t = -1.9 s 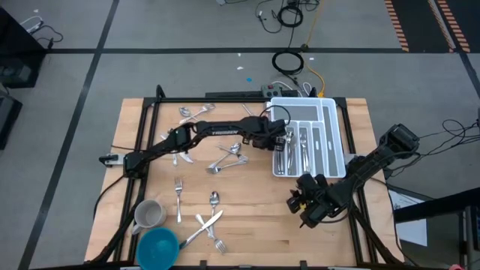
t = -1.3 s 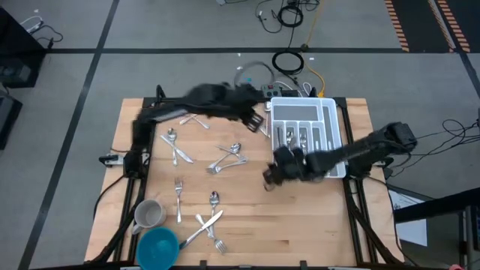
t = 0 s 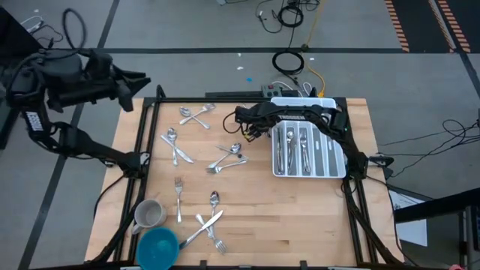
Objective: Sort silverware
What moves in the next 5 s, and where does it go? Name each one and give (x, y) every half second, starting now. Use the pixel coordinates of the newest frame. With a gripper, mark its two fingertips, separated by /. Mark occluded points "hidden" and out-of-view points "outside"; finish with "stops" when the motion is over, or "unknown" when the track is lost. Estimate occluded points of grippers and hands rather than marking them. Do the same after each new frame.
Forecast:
silver spoon: hidden hidden hidden hidden (247, 150) (245, 155) (245, 156) (246, 156) (247, 156) (251, 150) (269, 149)
silver fork: (234, 154) (234, 154) (234, 154) (234, 154) (234, 154) (233, 163) stops
robot's right gripper: (259, 130)/(266, 125) (264, 126)/(271, 124) (268, 126)/(271, 125) (270, 128)/(270, 128) (267, 143)/(267, 143) (262, 145)/(262, 145) (243, 157)/(247, 152) (241, 155)/(245, 149) (245, 157)/(245, 156) (245, 149)/(245, 149) (284, 141)/(284, 141)

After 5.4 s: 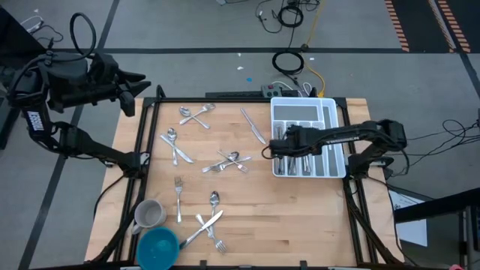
robot's right gripper: (293, 149)/(293, 149) (290, 150)/(290, 150) (292, 152)/(295, 152) (283, 147)/(293, 146) (246, 132)/(254, 124) (223, 181)/(222, 169) (207, 214)/(202, 203) (197, 231)/(192, 220) (199, 233)/(193, 222) (201, 235)/(195, 225) (204, 232)/(202, 228)

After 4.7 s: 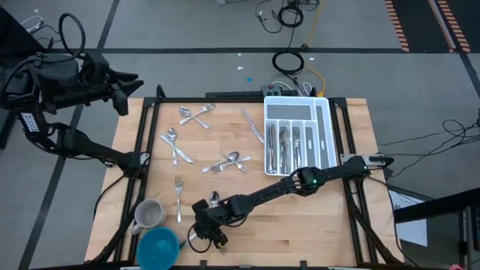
silver table knife: (202, 229) (202, 228) (203, 227) (197, 215) hidden hidden hidden (285, 145) (279, 144) (273, 145) (270, 147)
robot's left gripper: (139, 76)/(144, 82) (139, 76)/(143, 82) (138, 76)/(143, 82) (138, 76)/(143, 82) (135, 76)/(140, 82) (133, 76)/(137, 81) (129, 74)/(134, 79) (126, 70)/(131, 75) (123, 67)/(129, 72) stops
robot's right gripper: (201, 235)/(196, 226) (204, 229)/(204, 229) (200, 226)/(200, 225) (194, 212)/(194, 212) (234, 188)/(234, 188) (253, 173)/(253, 173) (283, 155)/(283, 155) (300, 144)/(300, 144) (283, 139)/(283, 139) (277, 148)/(277, 148) (272, 152)/(272, 152)

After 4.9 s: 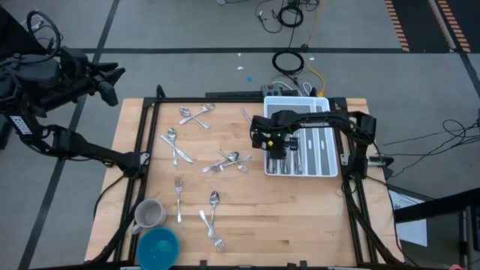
robot's left gripper: (120, 64)/(127, 69) (120, 64)/(127, 69) (123, 65)/(129, 70) (181, 92)/(186, 98) (211, 107)/(213, 113) (203, 101)/(203, 107) (201, 107)/(200, 112) (196, 120)/(195, 124) (197, 112)/(196, 117) (205, 115)/(204, 120) (203, 110)/(201, 119)
robot's right gripper: (271, 151)/(271, 151) (274, 148)/(269, 146) (268, 137)/(262, 131) (284, 118)/(283, 108) (317, 124)/(318, 114) (326, 121)/(328, 108) (325, 121)/(328, 109) (325, 121)/(328, 108) (318, 121)/(322, 109) stops

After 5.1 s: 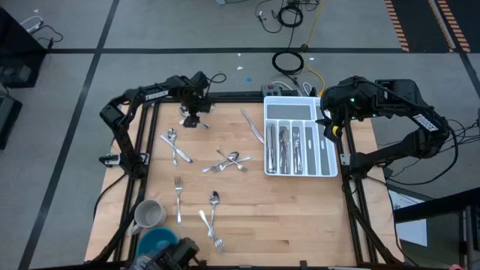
silver spoon: (193, 117) (193, 117) (193, 117) (192, 118) (189, 119) (192, 117) (220, 121) (255, 127) (277, 137) (284, 144) (285, 146)
blue bowl: (157, 249) (161, 247) (164, 245) (166, 242) stops
robot's left gripper: (202, 112)/(199, 122) (197, 113)/(195, 123) (199, 116)/(196, 126) (196, 120)/(195, 123) (195, 120)/(194, 121) (196, 118)/(196, 118) (214, 108)/(214, 108) (255, 114)/(254, 114) (280, 132)/(280, 132) (283, 140)/(283, 140) (285, 155)/(284, 155)

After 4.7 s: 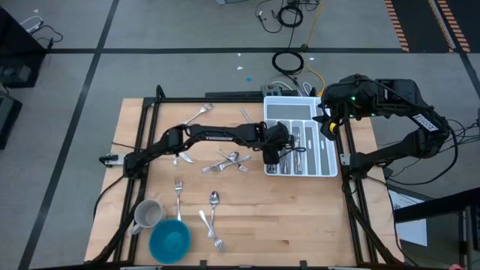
silver fork: (213, 232) (213, 232) (213, 232) (213, 232) (213, 232) (213, 232) (213, 232) (213, 232) (212, 232) (206, 212) (219, 211)
robot's left gripper: (283, 145)/(282, 145) (284, 157)/(284, 157) (287, 158)/(284, 158) (290, 151)/(286, 152) (261, 128)/(260, 134) (225, 138)/(225, 144) (217, 175)/(217, 181) (213, 185)/(213, 190) (216, 189)/(216, 193) (216, 194)/(216, 198) (216, 190)/(217, 194)

